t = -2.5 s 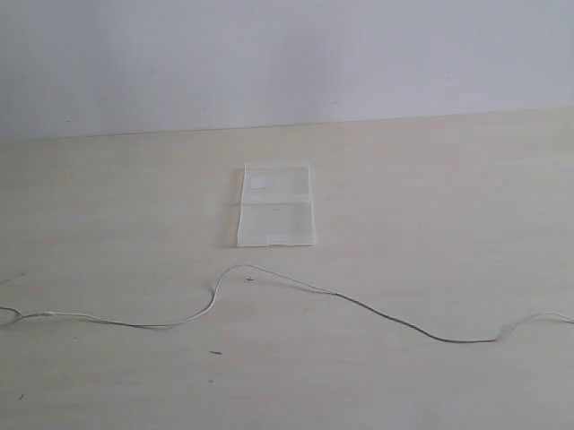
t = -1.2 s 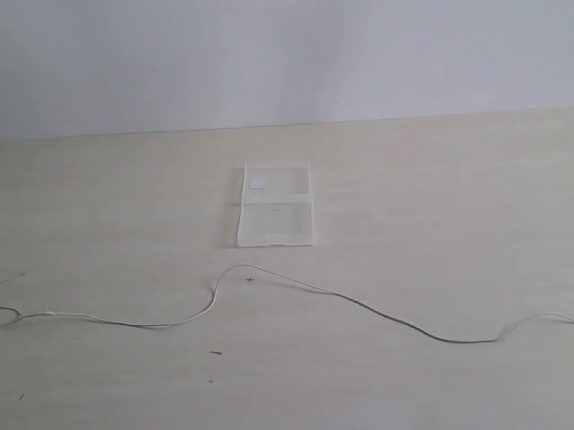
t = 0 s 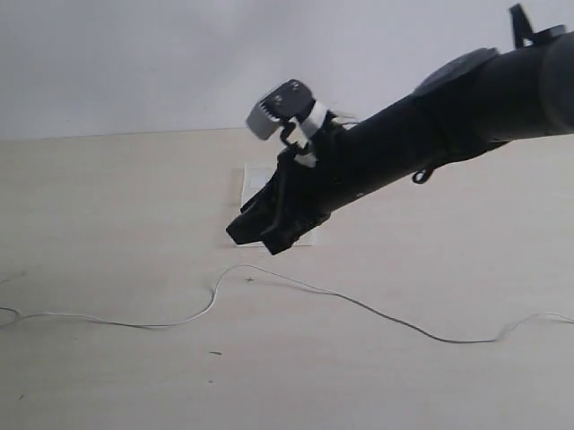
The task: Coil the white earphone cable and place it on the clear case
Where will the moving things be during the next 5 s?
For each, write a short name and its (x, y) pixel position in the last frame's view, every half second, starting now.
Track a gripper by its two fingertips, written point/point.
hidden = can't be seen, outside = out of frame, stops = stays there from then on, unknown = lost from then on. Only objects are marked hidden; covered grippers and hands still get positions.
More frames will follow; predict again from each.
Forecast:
white earphone cable: (278, 300) (278, 300) (278, 300) (278, 300) (249, 258) (220, 215) (283, 201) (343, 197) (411, 197) (358, 194) (343, 197)
robot's right gripper: (234, 237)/(248, 217) (221, 249)/(239, 225) (235, 278)/(251, 252) (228, 290)/(240, 269) (236, 278)/(236, 278) (236, 32)/(236, 32) outside outside outside stops

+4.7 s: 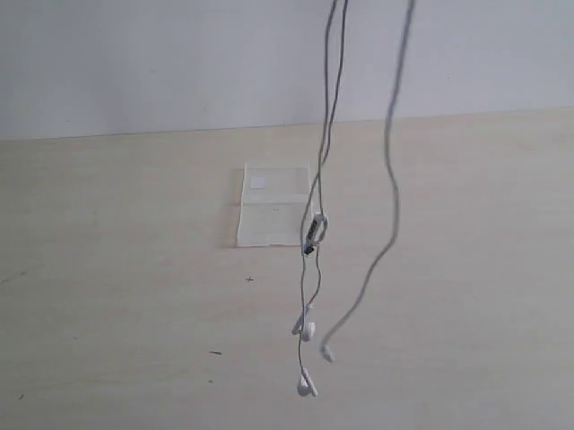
white earphone cable: (336, 193) (360, 197) (402, 197) (379, 200) (356, 204) (295, 194) (281, 195) (277, 197) (228, 193) (252, 190) (257, 188)
robot's left gripper: outside outside outside outside outside (96, 73)/(96, 78) (212, 104)/(227, 147) (213, 102)/(229, 146) (203, 81)/(228, 130) (186, 104)/(203, 160) (196, 79)/(233, 130)

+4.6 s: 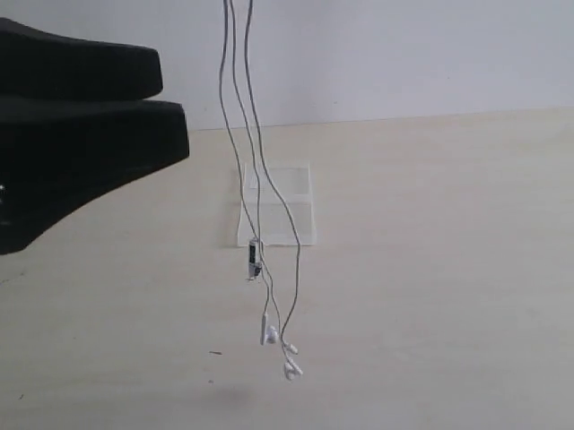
white earphone cable: (260, 190) (256, 187) (252, 184) (244, 180) (228, 185) (244, 184) (244, 181) (250, 181) (245, 180) (229, 173) (219, 196)
robot's left gripper: (161, 76)/(185, 134) (208, 86)/(244, 139) (228, 78)/(270, 137) (243, 103)/(278, 144) (253, 115)/(276, 141) (257, 119)/(270, 135) (250, 85)/(280, 116) (260, 93)/(267, 101) (261, 100)/(262, 101) (235, 107)/(236, 108) (200, 98)/(201, 99)

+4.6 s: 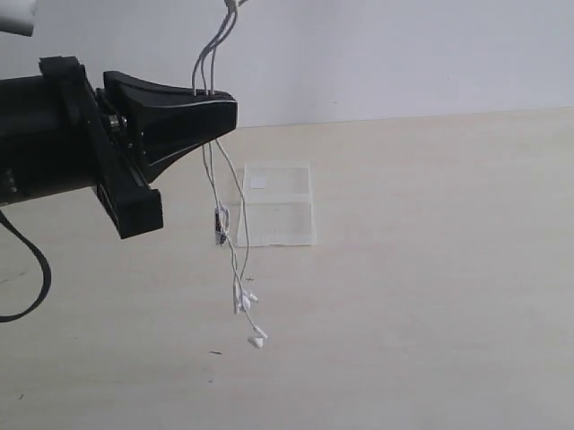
white earphone cable: (225, 172) (218, 202) (210, 232) (202, 254) (192, 245) (182, 236) (180, 238) (180, 227) (180, 224) (170, 215) (161, 193)
robot's left gripper: (227, 109)/(229, 110) (193, 99)/(194, 100) (161, 126)/(163, 128) (156, 139)/(157, 141) (151, 134)/(153, 136) (151, 134)/(152, 136) (151, 135)/(152, 136) (151, 135)/(152, 136) (144, 128)/(145, 128) (132, 116)/(133, 115) (129, 106)/(131, 105)
robot's right gripper: outside outside (383, 184)/(384, 184) (353, 296)/(365, 287) (340, 320)/(384, 279) (273, 250)/(313, 206) (229, 228)/(267, 185) (203, 219)/(248, 167) (194, 256)/(238, 204) (191, 289)/(236, 228) (173, 244)/(221, 185)

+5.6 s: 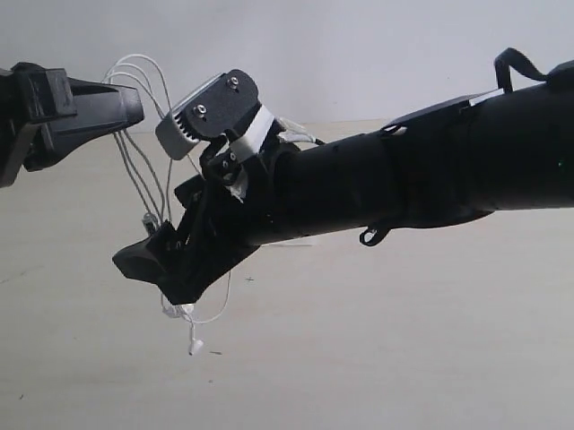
white earphone cable: (168, 202) (175, 206) (180, 205) (175, 207) (171, 210) (171, 211) (185, 236) (186, 252) (178, 260) (170, 269) (151, 232)
robot's left gripper: (133, 105)/(134, 105) (136, 107)/(137, 106) (136, 108)/(138, 108) (136, 109)/(137, 108) (136, 109)/(137, 108) (151, 133)/(152, 133) (165, 150)/(166, 150) (193, 158)/(194, 160) (167, 181)/(167, 183) (135, 162)/(134, 165) (97, 112)/(97, 114)
robot's right gripper: (126, 262)/(181, 200) (121, 236)/(168, 194) (136, 234)/(163, 215) (118, 262)/(184, 210) (130, 256)/(205, 202) (180, 269)/(248, 206) (272, 259)/(277, 252) (342, 178)/(348, 172) (365, 167)/(371, 162) (286, 249)/(289, 240) (264, 272)/(281, 228)

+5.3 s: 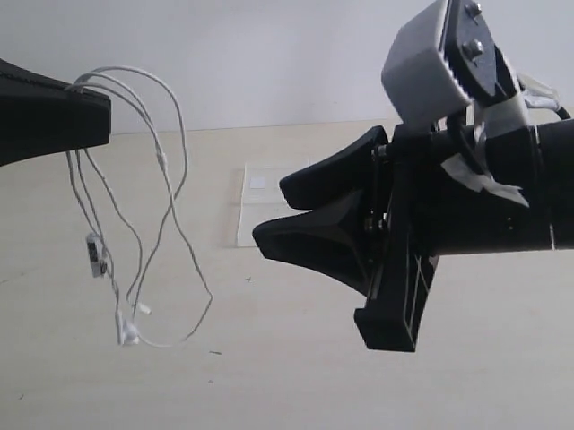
white earphone cable: (139, 211) (143, 226) (146, 241) (149, 250) (147, 235) (146, 221) (143, 223) (145, 238) (148, 237) (147, 225) (146, 213)
robot's left gripper: (109, 119)/(109, 120) (109, 118)/(109, 120) (109, 118)/(109, 120) (109, 118)/(109, 120) (109, 118)/(109, 120) (109, 119)/(109, 120) (109, 119)/(109, 120) (109, 119)/(109, 120) (109, 119)/(109, 120) (109, 111)/(109, 112) (108, 78)/(108, 79)
robot's right gripper: (258, 243)/(284, 192) (202, 282)/(237, 220) (186, 321)/(215, 233) (185, 292)/(220, 213) (185, 290)/(220, 213) (183, 320)/(215, 250) (132, 299)/(172, 224) (153, 315)/(197, 253) (179, 279)/(227, 220) (148, 274)/(197, 219) (136, 288)/(180, 226)

